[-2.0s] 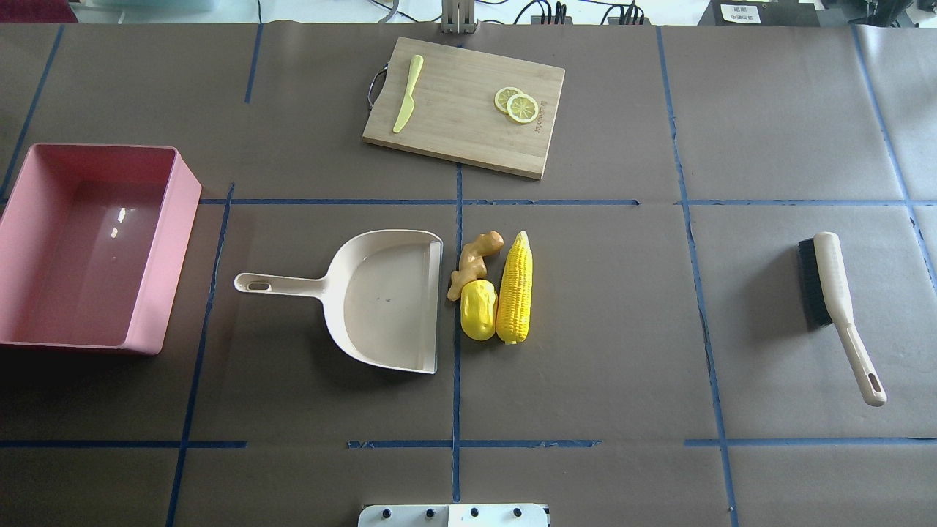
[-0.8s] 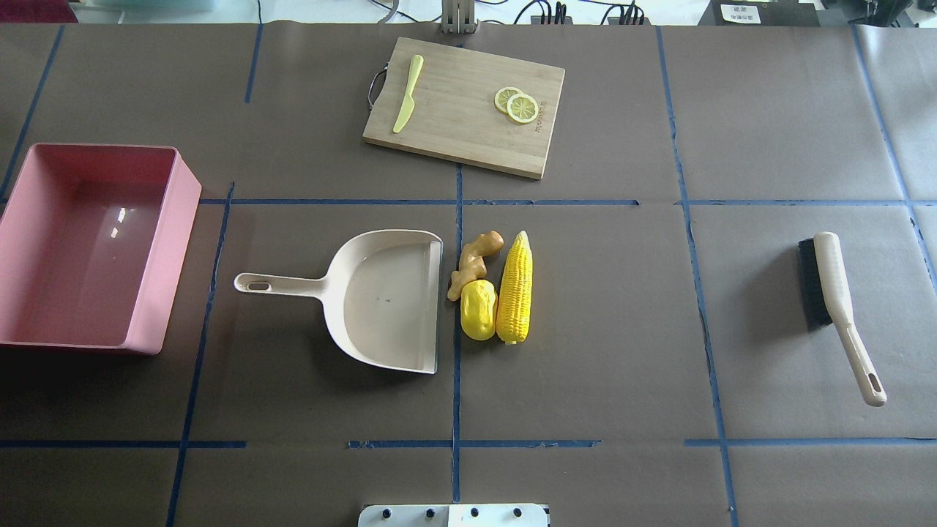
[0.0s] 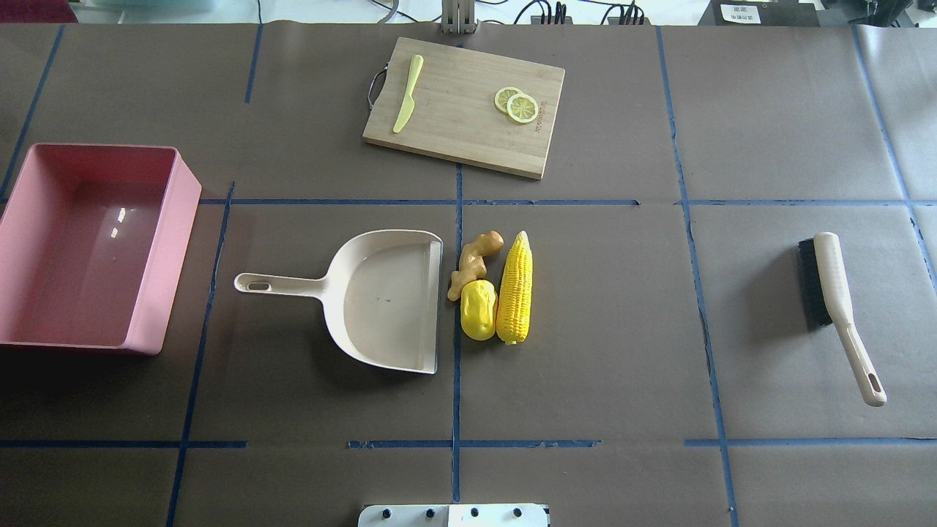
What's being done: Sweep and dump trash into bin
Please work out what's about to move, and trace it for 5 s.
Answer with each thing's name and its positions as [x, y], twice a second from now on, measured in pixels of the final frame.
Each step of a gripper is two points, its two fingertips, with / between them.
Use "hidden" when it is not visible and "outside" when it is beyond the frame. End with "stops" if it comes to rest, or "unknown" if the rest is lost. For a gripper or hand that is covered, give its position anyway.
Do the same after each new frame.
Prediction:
beige hand brush with black bristles: [836, 303] [836, 303] [836, 303] [836, 303] [836, 303] [836, 303] [845, 306] [838, 300] [820, 293] [799, 284] [767, 275]
robot's left gripper: outside outside/[46, 158] [44, 143]/[90, 167] [64, 152]/[107, 178] [69, 149]/[113, 175] [69, 149]/[113, 175] [70, 150]/[113, 176] [97, 139]/[137, 169] [174, 165]/[199, 208] [218, 199]/[220, 253] [250, 223]/[249, 279]
robot's right gripper: outside outside [854, 260]/[910, 269] [830, 314]/[885, 323] [828, 343]/[884, 351] [828, 349]/[877, 355] [837, 354]/[860, 357] [833, 351]/[849, 353] [814, 344]/[830, 345] [787, 335]/[803, 336] [742, 320]/[758, 322]

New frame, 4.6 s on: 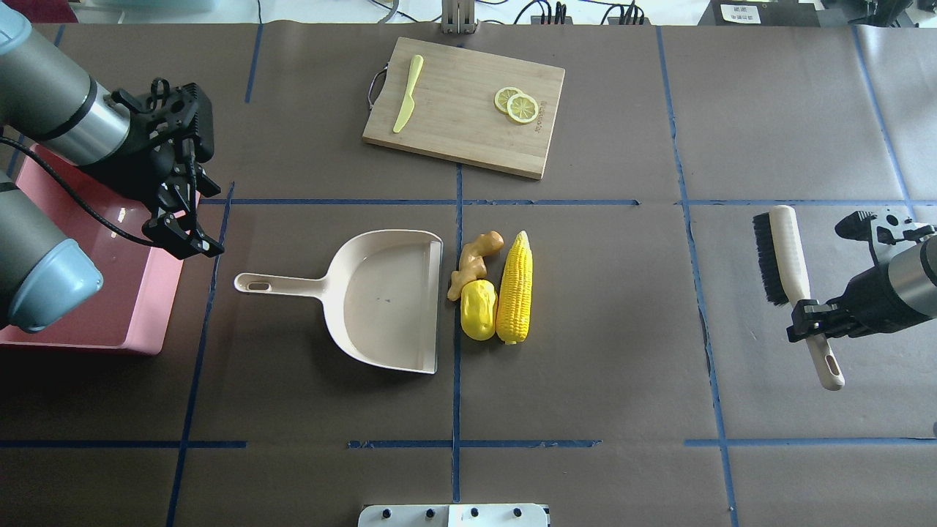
beige dustpan: [367, 299] [367, 299] [367, 299] [367, 299] [367, 299] [367, 299] [365, 285] [363, 278] [362, 277] [369, 288] [373, 290]
beige hand brush with black bristles: [795, 283] [759, 274] [724, 265] [695, 258] [692, 258] [690, 259] [683, 262] [667, 272] [645, 285] [633, 290] [597, 300]
robot's left gripper: [226, 207]/[227, 261] [256, 229]/[254, 285] [288, 251]/[284, 305] [288, 243]/[281, 296] [293, 259]/[285, 311] [295, 268]/[288, 315] [286, 267]/[284, 289] [287, 268]/[286, 286] [277, 273]/[276, 292] [287, 286]/[286, 305] [293, 286]/[292, 305]
robot's right gripper: [779, 333]/[795, 334] [732, 317]/[749, 318] [699, 307]/[717, 308] [687, 311]/[705, 312] [685, 312]/[703, 313] [683, 313]/[701, 314] [676, 319]/[694, 319] [665, 324]/[684, 324] [641, 340]/[659, 341] [627, 345]/[645, 345] [593, 358]/[611, 358]

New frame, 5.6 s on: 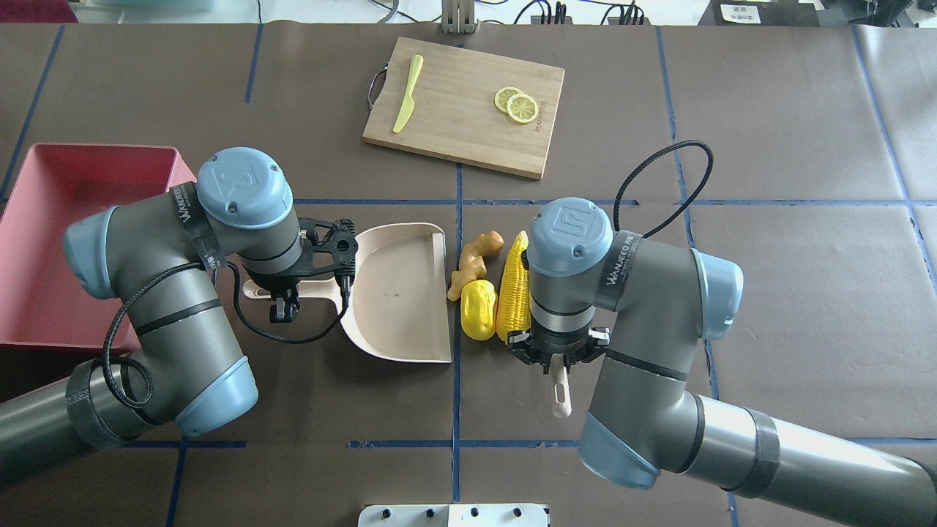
beige dustpan: [378, 291] [381, 292] [385, 293] [388, 293] [391, 294] [394, 294] [394, 293] [395, 291] [399, 289] [407, 285] [415, 282]
beige hand brush with black bristles: [548, 312] [507, 316] [467, 320] [440, 324] [429, 328] [432, 324] [437, 322] [454, 329] [475, 325] [500, 311] [524, 296]
yellow corn cob: [515, 290] [477, 289] [438, 289] [419, 288] hidden hidden hidden [428, 287] [434, 283] [443, 279] [452, 275]
ginger root: [473, 262] [439, 263] [405, 263] [388, 266] [388, 269] [391, 268] [391, 268] [394, 265] [396, 261] [403, 258] [410, 255]
yellow toy potato: [479, 310] [440, 312] [402, 313] [384, 314] [387, 316] [391, 316] [391, 316] [393, 316] [398, 311] [407, 308] [416, 305]
robot's left gripper: [294, 287]/[293, 306] [295, 287]/[294, 307] [301, 288]/[300, 307] [305, 293]/[305, 313] [306, 297]/[306, 316] [311, 296]/[311, 316] [311, 296]/[311, 315] [311, 295]/[311, 314] [317, 292]/[317, 311] [325, 290]/[327, 309] [337, 295]/[339, 314]
robot's right gripper: [549, 368]/[566, 367] [496, 367]/[512, 367] [456, 373]/[472, 372] [430, 379]/[447, 379] [424, 379]/[440, 379] [424, 375]/[441, 375] [426, 374]/[443, 374] [442, 379]/[459, 380] [462, 376]/[479, 376] [496, 366]/[515, 366] [521, 341]/[540, 343]

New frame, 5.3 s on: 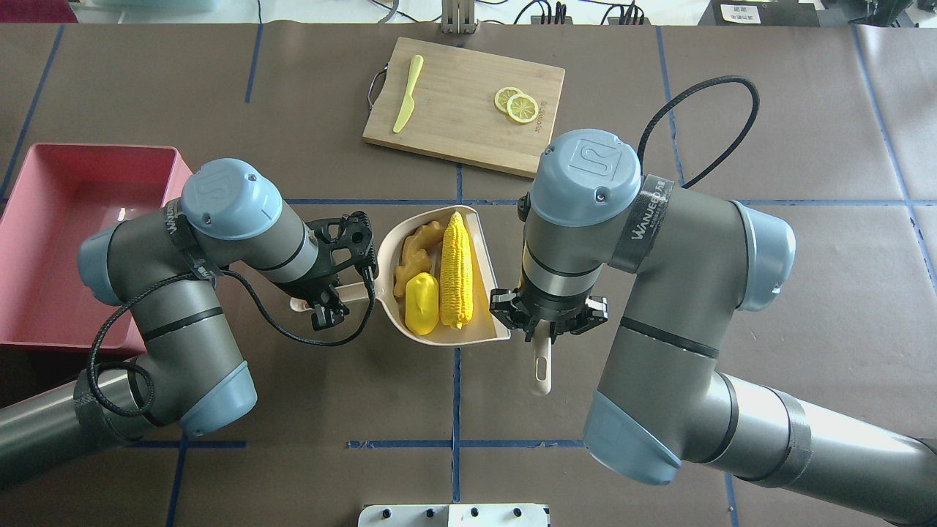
beige dustpan: [420, 280] [418, 260] [393, 224] [340, 178] [221, 152] [116, 150] [17, 152] [3, 159] [3, 168] hidden hidden
beige hand brush with black bristles: [539, 287] [593, 278] [655, 277] [711, 271] [763, 272] [789, 278] [810, 286] [817, 290] stops
yellow corn cob: [457, 272] [453, 250] [427, 215] [376, 166] [261, 136] [148, 135] [36, 141] [11, 151] [3, 157] [118, 210] [155, 232]
ginger root: [414, 253] [412, 234] [386, 198] [335, 151] [223, 121] hidden hidden hidden hidden [50, 193] [108, 194]
yellow toy potato: [422, 303] [418, 282] [392, 249] [337, 203] [219, 175] hidden hidden hidden hidden [42, 231] [89, 214]
robot's left gripper: [341, 291]/[344, 309] [331, 270]/[335, 288] [299, 242]/[302, 260] [229, 205]/[232, 224] [126, 185]/[129, 204] outside outside outside outside outside outside
robot's right gripper: [539, 334]/[558, 335] [603, 339]/[622, 339] [660, 340]/[680, 339] [719, 335]/[738, 333] [770, 337]/[790, 334] [794, 336]/[813, 333] [813, 349]/[832, 346] [823, 357]/[842, 354] stops

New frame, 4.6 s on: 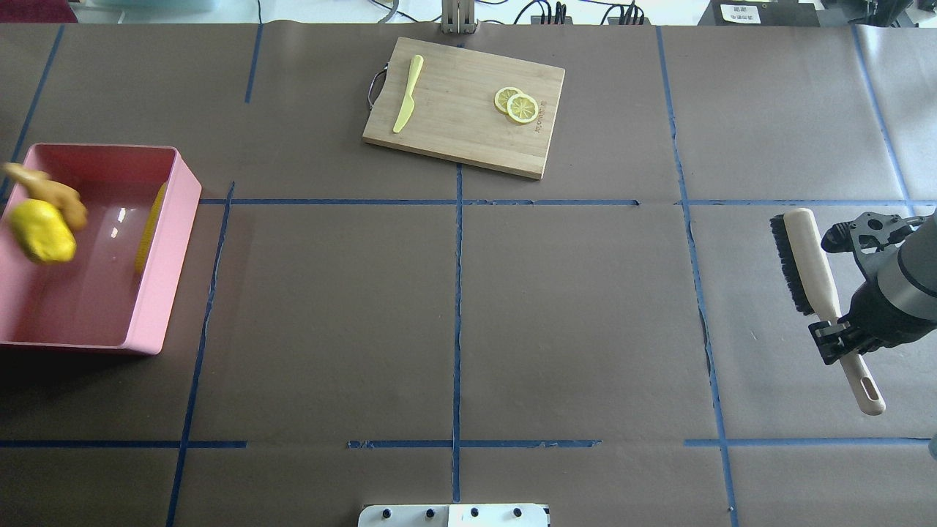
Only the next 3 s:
beige dustpan: hidden hidden hidden hidden [39, 147] [111, 177] [160, 195]
beige hand brush with black bristles: [821, 293] [819, 293] [822, 295] [825, 298] [831, 300] [850, 303] [852, 302]
ginger root: [50, 193] [123, 195] [132, 195] [132, 195] [132, 195] hidden hidden
yellow toy potato: [42, 231] [101, 209] [105, 208] [100, 209] [97, 211] hidden [91, 212]
robot's left gripper: outside outside outside outside outside outside [46, 213]/[51, 238]
robot's right gripper: [824, 358]/[843, 356] [821, 358]/[840, 355] [820, 357]/[839, 354] [828, 360]/[847, 357] [832, 362]/[850, 360] [852, 361]/[868, 360] [849, 357]/[865, 357]

